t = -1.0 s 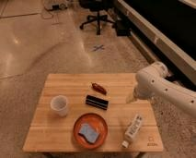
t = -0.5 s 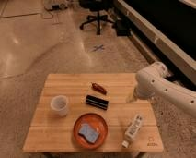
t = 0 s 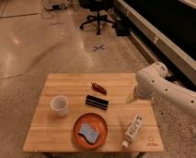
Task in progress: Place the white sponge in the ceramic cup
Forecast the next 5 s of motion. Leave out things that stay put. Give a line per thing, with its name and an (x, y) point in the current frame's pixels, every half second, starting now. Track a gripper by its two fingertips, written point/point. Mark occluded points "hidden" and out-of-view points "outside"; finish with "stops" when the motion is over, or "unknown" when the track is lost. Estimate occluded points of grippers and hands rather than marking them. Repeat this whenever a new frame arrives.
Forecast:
robot's right gripper: (147, 101)/(126, 102) (147, 101)/(126, 102) (147, 101)/(126, 102) (147, 102)/(125, 103) (133, 111)/(113, 115) (119, 115)/(100, 124) (108, 120)/(91, 133) (104, 123)/(88, 138) (101, 123)/(86, 140) (95, 122)/(81, 140) (94, 121)/(81, 139)

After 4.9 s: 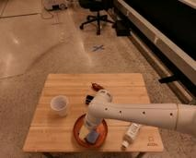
blue-gray sponge: (89, 133) (89, 133) (88, 135) (85, 135) (80, 128) (70, 118) (65, 111) (60, 103) (55, 97) stops
robot's right gripper: (94, 121)/(81, 138) (94, 124)/(80, 142) (90, 129)/(80, 142) (84, 131)/(82, 134) (77, 125)/(76, 126) (68, 116)/(67, 117) (61, 107)/(60, 108) (57, 98)/(56, 99) (54, 96)/(53, 97) (56, 92)/(49, 99) (59, 90)/(46, 104)

